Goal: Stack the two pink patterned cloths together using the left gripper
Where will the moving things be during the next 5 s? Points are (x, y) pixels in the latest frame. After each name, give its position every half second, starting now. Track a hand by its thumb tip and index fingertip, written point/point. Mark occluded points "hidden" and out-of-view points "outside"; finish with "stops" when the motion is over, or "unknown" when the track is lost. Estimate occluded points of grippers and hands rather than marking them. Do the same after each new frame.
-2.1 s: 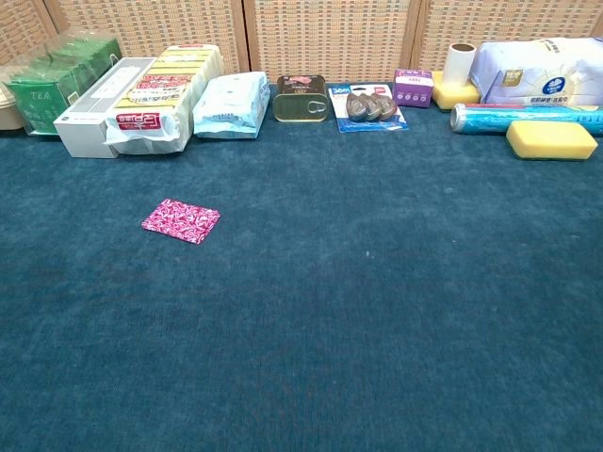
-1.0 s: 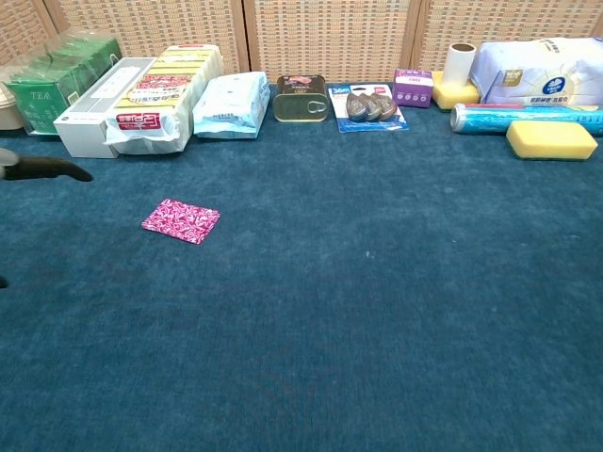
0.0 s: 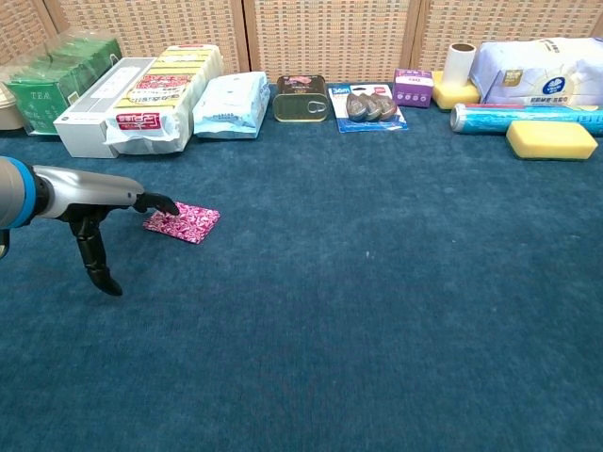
pink patterned card: (182, 221) (215, 235) (262, 254) (313, 272) (324, 280) stops
pink patterned card: hidden (198, 230) (221, 240) (241, 253) (242, 253) (239, 253) (234, 257) (229, 276) stops
left robot hand: (120, 294)/(177, 213) (151, 313)/(214, 230) (191, 341)/(258, 252) (233, 366)/(304, 269) (229, 347)/(299, 249) (198, 351)/(269, 255) (167, 372)/(246, 273) (153, 387)/(245, 280) (171, 338)/(254, 233) (192, 288)/(240, 215) (204, 302)/(245, 238)

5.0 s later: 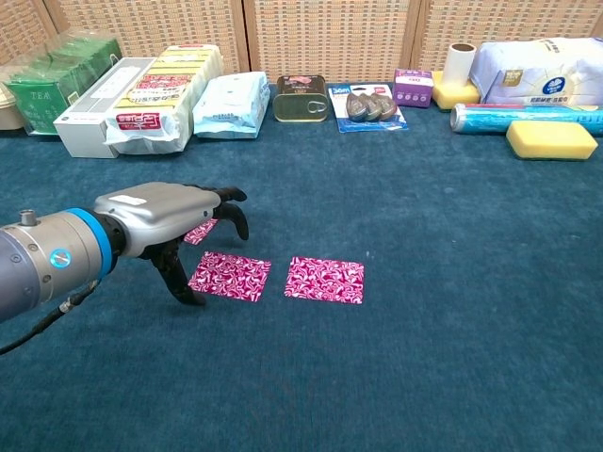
pink patterned card: (229, 276) (229, 276) (227, 276) (213, 256) (171, 215) (150, 207) (171, 216) (183, 218) (188, 218) stops
left robot hand: (204, 302)/(245, 238) (210, 302)/(243, 249) (209, 296)/(235, 254) (191, 275)/(221, 234) (150, 232)/(179, 196) (130, 220)/(159, 188) (150, 230)/(179, 199) (163, 233)/(189, 201) (168, 233)/(203, 191) (179, 234)/(218, 188) (253, 257)/(288, 204)

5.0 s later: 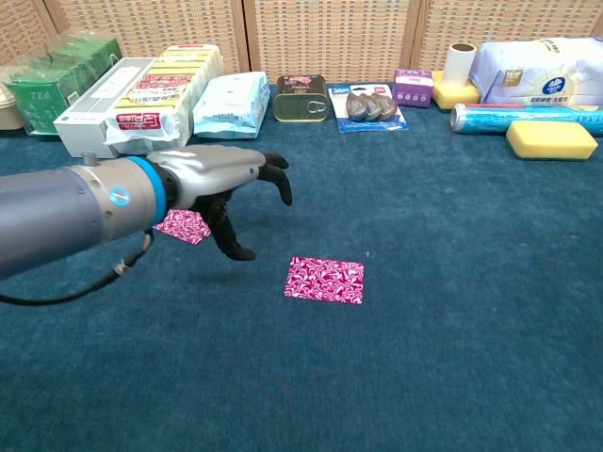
pink patterned card: (324, 280) (324, 280) (324, 280) (324, 280) (323, 280) (316, 276) (283, 242) (202, 202) (173, 201) (179, 209) (182, 214)
left robot hand: (253, 257)/(288, 204) (298, 291)/(328, 236) (309, 304)/(336, 247) (313, 309)/(340, 251) (311, 308)/(336, 253) (305, 301)/(325, 257) (271, 265)/(293, 223) (188, 222)/(212, 186) (161, 219)/(184, 186) (166, 226)/(189, 193) (168, 231)/(198, 190)

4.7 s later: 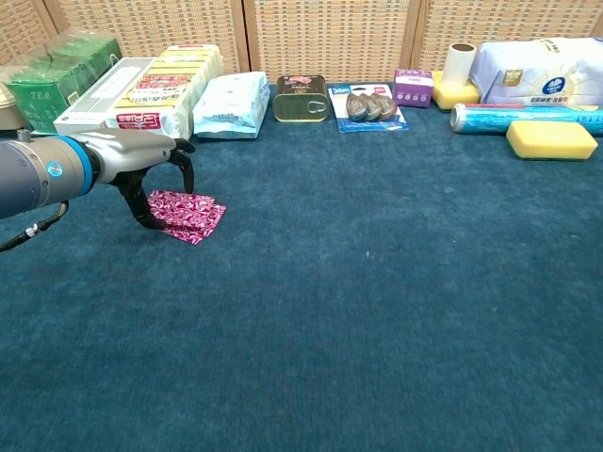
left robot hand: (165, 226)/(189, 193) (171, 234)/(204, 187) (180, 239)/(210, 191) (186, 246)/(214, 195) (177, 258)/(210, 205) (172, 252)/(206, 198) (179, 248)/(212, 194) (183, 252)/(215, 200) (183, 247)/(214, 195) (185, 249)/(212, 201) (183, 239)/(204, 206)

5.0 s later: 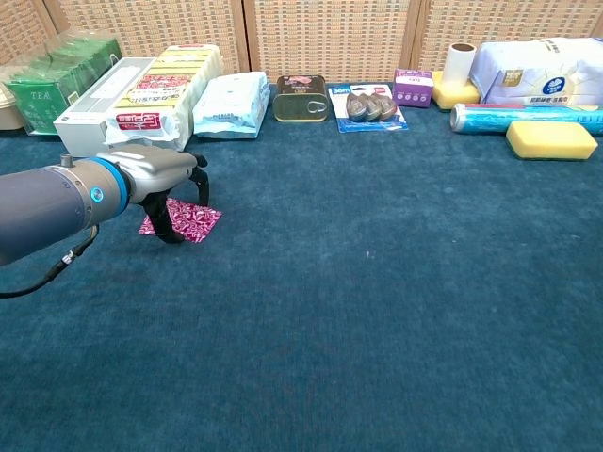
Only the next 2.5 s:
left robot hand: (183, 239)/(204, 206) (182, 236)/(205, 204) (180, 232)/(204, 201) (187, 233)/(212, 201) (185, 231)/(220, 183) (148, 228)/(190, 150)

